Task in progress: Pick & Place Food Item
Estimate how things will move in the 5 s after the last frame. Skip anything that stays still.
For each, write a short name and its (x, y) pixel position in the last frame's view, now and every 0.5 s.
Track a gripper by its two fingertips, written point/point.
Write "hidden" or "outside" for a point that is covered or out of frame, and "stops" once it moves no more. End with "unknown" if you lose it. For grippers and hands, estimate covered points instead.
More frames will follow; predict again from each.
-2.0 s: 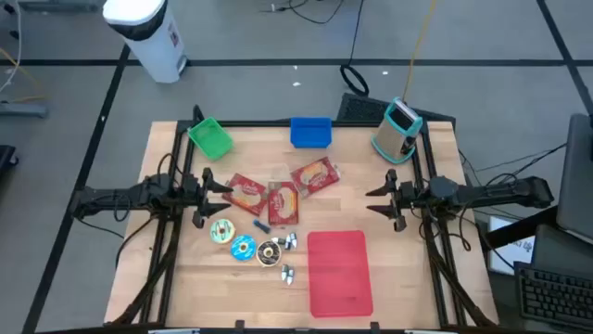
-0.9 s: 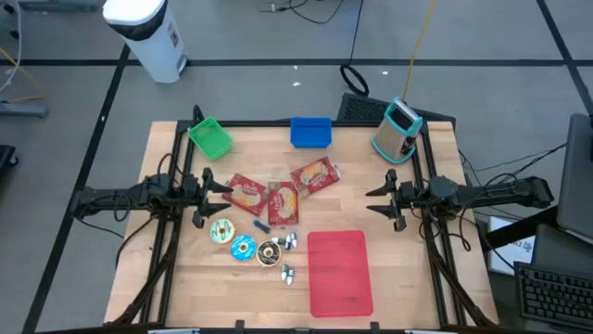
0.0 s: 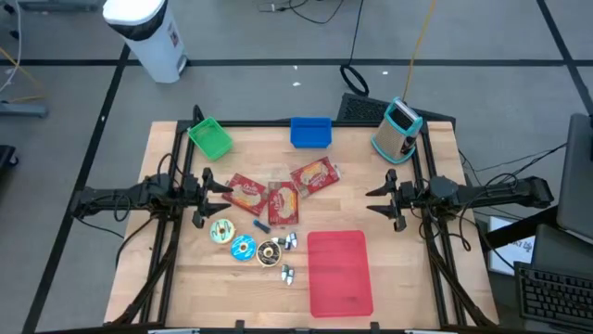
red snack packet: (246, 194) (246, 194) (246, 194) (246, 194) (246, 194) (246, 194) (247, 194) (249, 193) (254, 182) (258, 172) (271, 184)
small dark blue stick: (261, 226) (261, 226) (261, 226) (261, 226) (261, 226) (261, 226) (261, 226) (261, 227) (259, 230) (256, 235) (255, 237)
robot's left gripper: (233, 191)/(231, 205) (233, 191)/(231, 205) (233, 191)/(231, 205) (233, 188)/(231, 202) (233, 186)/(233, 198) (222, 186)/(232, 191) (223, 188)/(233, 193) (231, 189)/(232, 189) (243, 166)/(243, 166) (246, 158)/(246, 158) (265, 175)/(265, 175)
robot's right gripper: (366, 209)/(365, 198) (366, 209)/(365, 198) (366, 209)/(365, 198) (366, 209)/(365, 198) (366, 209)/(365, 198) (366, 209)/(365, 198) (366, 209)/(365, 198) (366, 209)/(365, 198) (366, 209)/(365, 198) (366, 206)/(365, 195) (370, 187)/(370, 178)

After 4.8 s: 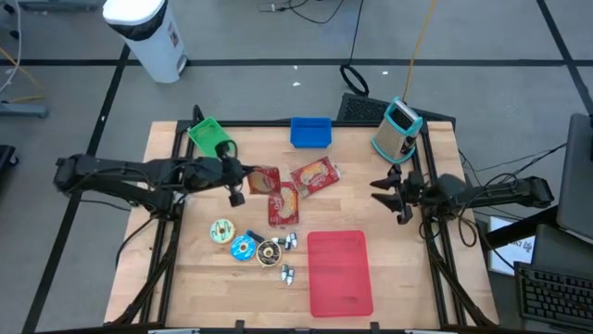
red snack packet: (264, 180) (284, 193) (288, 197) (292, 199) (292, 199) (297, 199) (310, 227) (324, 281) (332, 300) (336, 298) (340, 296)
robot's left gripper: (257, 169)/(257, 169) (277, 181)/(277, 181) (282, 185)/(282, 185) (288, 188)/(288, 188) (288, 188)/(288, 188) (285, 179)/(286, 183) (260, 161)/(266, 177) (264, 165)/(270, 180) (270, 169)/(276, 185) stops
robot's right gripper: (370, 196)/(369, 186) (353, 184)/(354, 175) (311, 186)/(314, 171) (300, 200)/(300, 183) (301, 196)/(301, 190) (306, 190)/(306, 190) (324, 221)/(324, 221) (341, 282)/(341, 282) (349, 289)/(349, 289) (352, 288)/(352, 288) (354, 287)/(353, 286)

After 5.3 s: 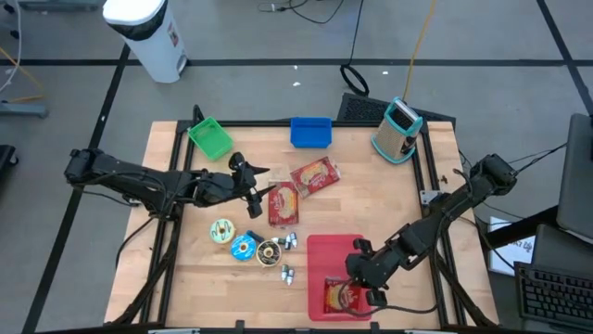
red snack packet: (283, 202) (283, 202) (283, 202) (283, 202) (283, 202) (283, 202) (281, 202) (276, 197) (264, 187) (255, 180) (259, 186)
robot's left gripper: (270, 169)/(276, 185) (270, 169)/(276, 185) (267, 178)/(272, 192) (268, 180)/(276, 189) (266, 183)/(275, 190) (270, 184)/(278, 191) (273, 186)/(275, 188) (266, 173)/(266, 173) (248, 163)/(248, 163) (244, 171)/(244, 171) (247, 177)/(247, 177)
robot's right gripper: (352, 285)/(351, 280) (344, 275)/(342, 262) (340, 249)/(338, 237) (331, 233)/(329, 221) (328, 232)/(326, 221) (328, 233)/(326, 221) (328, 233)/(326, 221) (329, 233)/(326, 221) (327, 231)/(326, 219) (323, 224)/(322, 212) (314, 220)/(313, 208)

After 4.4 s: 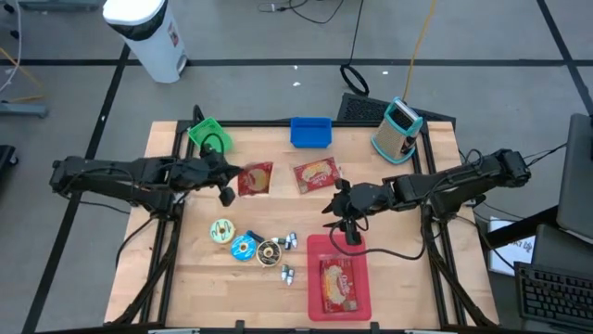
red snack packet: (255, 179) (258, 184) (261, 190) (264, 193) (267, 195) (271, 198) (270, 198) (270, 199) (271, 200) (277, 202) (297, 218)
robot's left gripper: (243, 169)/(243, 169) (247, 177)/(247, 177) (249, 180)/(249, 180) (252, 182)/(252, 182) (260, 186)/(260, 186) (260, 186)/(260, 186) (260, 187)/(260, 187) (260, 188)/(260, 188) (260, 188)/(260, 188) (259, 185)/(260, 189) (239, 166)/(243, 176)
robot's right gripper: (324, 225)/(322, 213) (316, 222)/(314, 210) (311, 206)/(311, 195) (309, 194)/(311, 178) (306, 193)/(308, 178) (283, 197)/(284, 180) (271, 202)/(271, 185) (275, 200)/(275, 190) (277, 195)/(277, 191) (280, 195)/(280, 195) (304, 207)/(304, 207)

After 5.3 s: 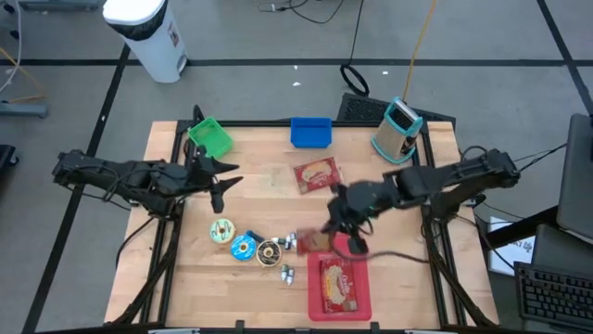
red snack packet: (314, 241) (338, 297) (339, 296) (339, 291) (337, 288) (336, 285) stops
robot's right gripper: (324, 236)/(324, 236) (345, 288)/(345, 288) (345, 288)/(345, 288) (342, 280)/(342, 278) (342, 276)/(339, 266) (334, 252)/(332, 240) (327, 198)/(331, 189) (338, 169)/(346, 163) (339, 173)/(347, 168) (333, 175)/(342, 171) (329, 176)/(334, 174)

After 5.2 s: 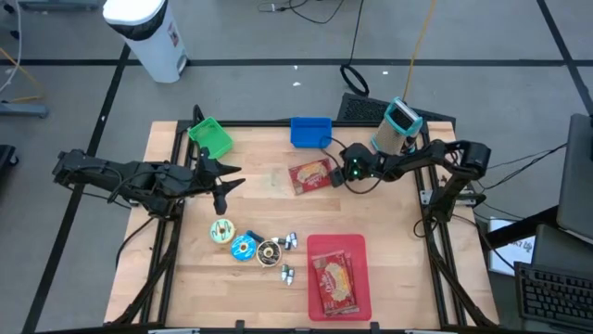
red snack packet: (312, 176) (309, 175) (314, 182) (327, 227) (345, 290) (347, 310) (344, 303) (340, 299) (336, 291) (335, 282) (335, 278)
robot's right gripper: (329, 174)/(331, 173) (324, 167)/(324, 167) (329, 176)/(329, 176) (345, 232)/(345, 232) (361, 305)/(361, 305) (359, 306)/(359, 306) (355, 299)/(355, 299) (349, 296)/(349, 296) (342, 275)/(342, 275) (339, 263)/(339, 263) (342, 259)/(342, 259)

